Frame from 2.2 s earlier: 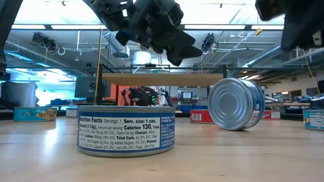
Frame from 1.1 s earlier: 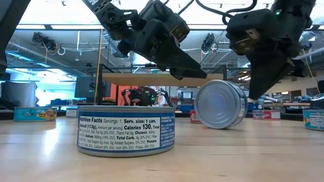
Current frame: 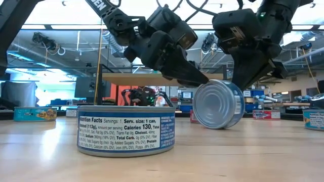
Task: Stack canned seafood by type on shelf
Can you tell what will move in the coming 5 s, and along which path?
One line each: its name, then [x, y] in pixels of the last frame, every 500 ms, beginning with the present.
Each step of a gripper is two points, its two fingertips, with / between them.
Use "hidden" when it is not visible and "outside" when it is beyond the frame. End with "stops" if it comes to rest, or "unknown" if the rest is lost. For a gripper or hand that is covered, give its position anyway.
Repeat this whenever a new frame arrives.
blue tuna can: [219, 104] [220, 104] [220, 104] [215, 104] [209, 104] [191, 71] [160, 45] [136, 57] [132, 72] [131, 75] [131, 75]
robot's left gripper: [213, 86]/[207, 81] [209, 91]/[203, 86] [208, 92]/[201, 85] [209, 93]/[203, 85] [209, 90]/[205, 86] [191, 61]/[190, 58] [154, 25]/[156, 26] [135, 54]/[137, 56] [134, 66]/[135, 69] [128, 69]/[129, 72] [145, 40]/[145, 39]
robot's right gripper: [234, 95]/[234, 95] [233, 79]/[234, 79] [247, 84]/[247, 84] [237, 90]/[237, 90] [232, 88]/[232, 89] [241, 56]/[241, 56] [228, 57]/[228, 57] [221, 59]/[222, 59] [221, 58]/[221, 59] [221, 58]/[221, 59] [218, 55]/[218, 55]

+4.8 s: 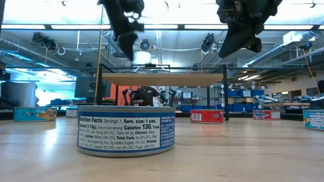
robot's left gripper: [131, 59]/[132, 60] [160, 42]/[160, 42] [160, 63]/[160, 63] [160, 69]/[160, 69] [157, 70]/[157, 70] [165, 75]/[165, 75] [165, 71]/[165, 71] [164, 63]/[164, 63] [171, 33]/[171, 33] [180, 17]/[180, 17] [165, 33]/[165, 33]
robot's right gripper: [220, 57]/[221, 57] [216, 55]/[217, 56] [215, 56]/[216, 56] [214, 55]/[215, 56] [214, 55]/[215, 56] [214, 55]/[214, 55] [211, 55]/[212, 56] [205, 49]/[206, 50] [195, 42]/[195, 42] [187, 43]/[188, 43] [179, 43]/[179, 43]

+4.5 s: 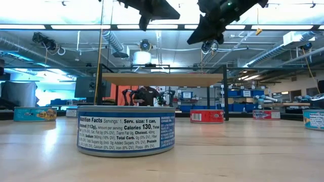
robot's left gripper: [180, 17]/[180, 17] [165, 33]/[165, 33] [159, 41]/[159, 41] [159, 35]/[159, 35] [157, 35]/[157, 35] [148, 39]/[148, 39] [146, 49]/[146, 49] [148, 47]/[148, 47] [159, 35]/[159, 35] stops
robot's right gripper: [187, 43]/[188, 43] [179, 43]/[179, 43] [158, 52]/[158, 52] [193, 61]/[193, 61] [219, 53]/[219, 54] [233, 55]/[233, 56] [227, 90]/[225, 90] [226, 99]/[222, 98] [213, 94]/[208, 94] [223, 109]/[217, 107] [221, 114]/[217, 112]

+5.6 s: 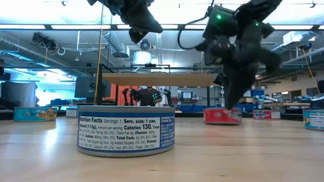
red albacore tuna can: [222, 116] [245, 102] [258, 143] [256, 151] [253, 149] [249, 147] [240, 134] [221, 101] [200, 67] [183, 49] [186, 62]
blue tuna can: [126, 131] [126, 131] [126, 131] [126, 131] [126, 131] [126, 131] [125, 131] [121, 130] [118, 130] stops
robot's left gripper: [161, 30]/[161, 30] [160, 26]/[160, 25] [158, 24]/[158, 24] [156, 17]/[156, 17] [147, 11]/[147, 11] [149, 10]/[149, 10] [148, 12]/[148, 12] [147, 2]/[147, 2] outside outside outside
robot's right gripper: [228, 108]/[228, 108] [226, 46]/[226, 46] [222, 47]/[222, 53] [210, 34]/[212, 45] [223, 90]/[228, 107] [246, 104]/[246, 115] [236, 123]/[236, 127] [224, 92]/[224, 92] [208, 54]/[209, 54] [193, 35]/[193, 35] [197, 55]/[197, 55]

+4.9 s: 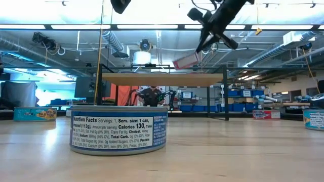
red albacore tuna can: [186, 61] [187, 66] [188, 70] [192, 70] [195, 70] [195, 70] [197, 70] [199, 70] stops
robot's left gripper: outside outside outside outside outside outside outside [147, 17]/[147, 17] [154, 29]/[154, 29] [157, 19]/[157, 19] [152, 17]/[152, 17]
robot's right gripper: [196, 52]/[196, 52] [203, 60]/[203, 60] [189, 63]/[189, 64] [201, 68]/[201, 68] [206, 63]/[207, 63] [199, 66]/[199, 66] [204, 69]/[204, 69] [198, 48]/[198, 48] [207, 19]/[207, 20] outside [250, 21]/[250, 21]

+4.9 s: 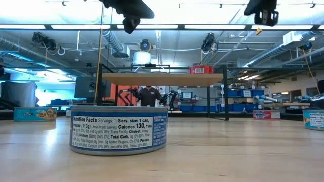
teal tuna can: [321, 120] [321, 120] [321, 120] [321, 120] [321, 120] [313, 120] [290, 121] [281, 121] [278, 121] [267, 118] [276, 109]
robot's left gripper: [154, 16]/[154, 16] [145, 20]/[145, 19] [149, 27]/[149, 26] [148, 27]/[148, 27] [145, 58]/[145, 58] [146, 66]/[146, 66] [146, 58]/[146, 58] [157, 46]/[157, 46] [148, 52]/[148, 52] stops
robot's right gripper: [247, 14]/[247, 14] [292, 39]/[292, 39] outside [322, 97]/[321, 98] outside outside [276, 95]/[276, 95] [305, 55]/[295, 66] [314, 122]/[295, 119] [289, 117]/[288, 117] [280, 63]/[279, 63]

